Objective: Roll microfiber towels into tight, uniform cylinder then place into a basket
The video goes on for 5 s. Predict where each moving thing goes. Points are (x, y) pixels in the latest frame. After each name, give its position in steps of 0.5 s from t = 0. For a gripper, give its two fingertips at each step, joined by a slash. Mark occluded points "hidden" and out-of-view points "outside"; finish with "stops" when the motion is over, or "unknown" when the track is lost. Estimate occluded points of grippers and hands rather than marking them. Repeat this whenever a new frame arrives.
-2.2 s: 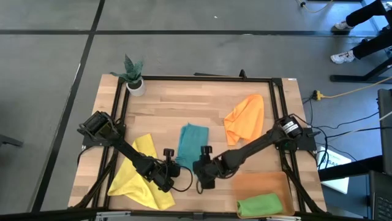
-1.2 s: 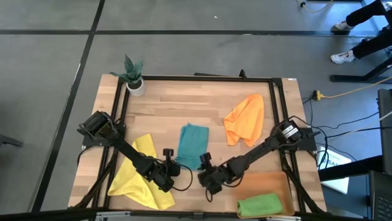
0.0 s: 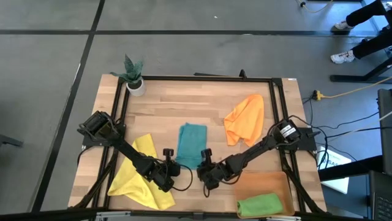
teal microfiber towel: (191, 146) (192, 147) (193, 152) (195, 158) (200, 157) (202, 153) (203, 157) (207, 151) (209, 145) (207, 150) (204, 158)
robot's left gripper: (177, 166)/(177, 166) (177, 167)/(177, 167) (175, 170)/(175, 170) (178, 176)/(178, 176) (182, 172)/(182, 172) (184, 168)/(184, 168) (185, 175)/(185, 175) (190, 163)/(190, 163) (192, 156)/(192, 156) (188, 170)/(188, 170) (187, 173)/(187, 173)
robot's right gripper: (198, 167)/(198, 166) (198, 170)/(198, 170) (196, 179)/(196, 179) (197, 182)/(197, 181) (202, 177)/(202, 177) (205, 172)/(205, 172) (208, 181)/(208, 181) (211, 170)/(211, 170) (215, 161)/(215, 161) (213, 176)/(213, 176) (209, 177)/(210, 177)

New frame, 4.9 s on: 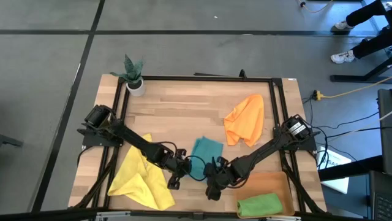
robot's left gripper: (187, 174)/(187, 174) (188, 172)/(188, 172) (188, 173)/(188, 173) (182, 183)/(182, 183) (183, 182)/(183, 182) (187, 173)/(187, 173) (191, 163)/(191, 163) (189, 166)/(189, 166) stops
robot's right gripper: (209, 180)/(209, 179) (212, 169)/(212, 169) (212, 168)/(212, 168) (207, 179)/(208, 179) (209, 171)/(209, 171) (210, 168)/(210, 168) (211, 169)/(211, 168) (210, 170)/(210, 169) (207, 173)/(208, 170) (207, 171)/(209, 166) (201, 174)/(203, 168)

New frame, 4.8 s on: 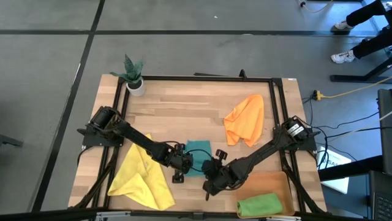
robot's left gripper: (186, 167)/(186, 167) (186, 167)/(186, 167) (186, 167)/(186, 167) (188, 166)/(188, 169) (185, 170)/(184, 174) (189, 175)/(187, 178) (189, 175)/(187, 177) (187, 174)/(187, 174) stops
robot's right gripper: (205, 170)/(207, 165) (200, 172)/(201, 166) (203, 171)/(203, 166) (202, 171)/(203, 166) (203, 172)/(203, 166) (202, 171)/(203, 166) (202, 172)/(203, 167) (202, 172)/(203, 167) (202, 177)/(202, 171) (207, 182)/(206, 177) (211, 177)/(210, 172)

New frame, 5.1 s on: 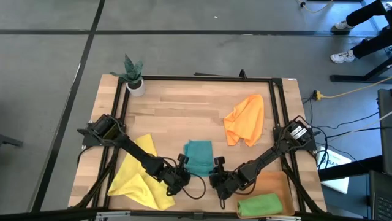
teal microfiber towel: (198, 158) (196, 157) (195, 161) (195, 166) (194, 170) (195, 169) (195, 168) (193, 167) (192, 165) (192, 166) (192, 169)
robot's left gripper: (186, 174)/(186, 174) (186, 175)/(186, 175) (185, 176)/(185, 176) (181, 184)/(181, 184) (180, 187)/(180, 187) (184, 182)/(184, 182) (183, 184)/(183, 184) (182, 182)/(182, 182) (183, 181)/(183, 181) (180, 181)/(180, 181) (179, 182)/(179, 182)
robot's right gripper: (211, 177)/(210, 172) (209, 171)/(209, 170) (209, 174)/(209, 174) (206, 181)/(206, 181) (204, 186)/(204, 186) (205, 187)/(205, 187) (208, 184)/(208, 184) (206, 185)/(206, 185) (203, 179)/(203, 179) (204, 181)/(204, 181) (201, 182)/(201, 182)

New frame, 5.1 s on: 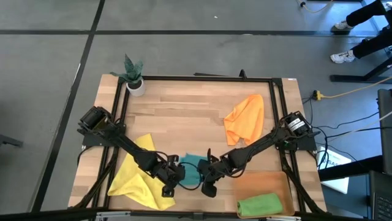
teal microfiber towel: (192, 170) (193, 166) (194, 162) (195, 158) (197, 156) (197, 157) (197, 158) (198, 159) (195, 161) (195, 161) (193, 158)
robot's left gripper: (180, 180)/(180, 180) (178, 176)/(178, 176) (181, 169)/(181, 169) (185, 161)/(185, 161) (186, 160)/(186, 160) (186, 161)/(186, 161) (185, 161)/(186, 164) (183, 166)/(183, 168) (182, 170)/(182, 172) stops
robot's right gripper: (201, 181)/(201, 181) (200, 179)/(200, 178) (203, 171)/(203, 171) (207, 163)/(207, 163) (208, 163)/(208, 163) (206, 168)/(206, 165) (204, 170)/(206, 164) (206, 178)/(207, 171) (207, 183)/(205, 176) (205, 180)/(203, 173) (202, 171)/(201, 164)

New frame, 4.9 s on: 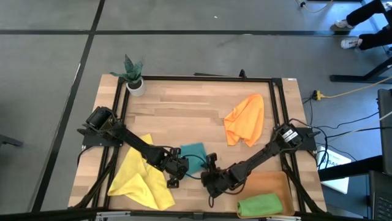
teal microfiber towel: (194, 158) (192, 158) (192, 159) (191, 166) (188, 180) (184, 180) (181, 176) (180, 172) (179, 170) stops
robot's left gripper: (182, 170)/(182, 173) (182, 170)/(182, 173) (182, 170)/(182, 173) (182, 163)/(182, 165) (181, 166)/(180, 168) (180, 171)/(179, 174) (179, 176)/(178, 179) (179, 176)/(178, 179) (177, 175)/(175, 178) (174, 175)/(172, 178) (182, 177)/(181, 180)
robot's right gripper: (202, 172)/(201, 165) (201, 169)/(201, 164) (201, 170)/(201, 169) (202, 179)/(202, 178) (201, 191)/(201, 191) (197, 188)/(197, 188) (193, 176)/(193, 176) (186, 169)/(186, 169) (183, 164)/(183, 164) stops

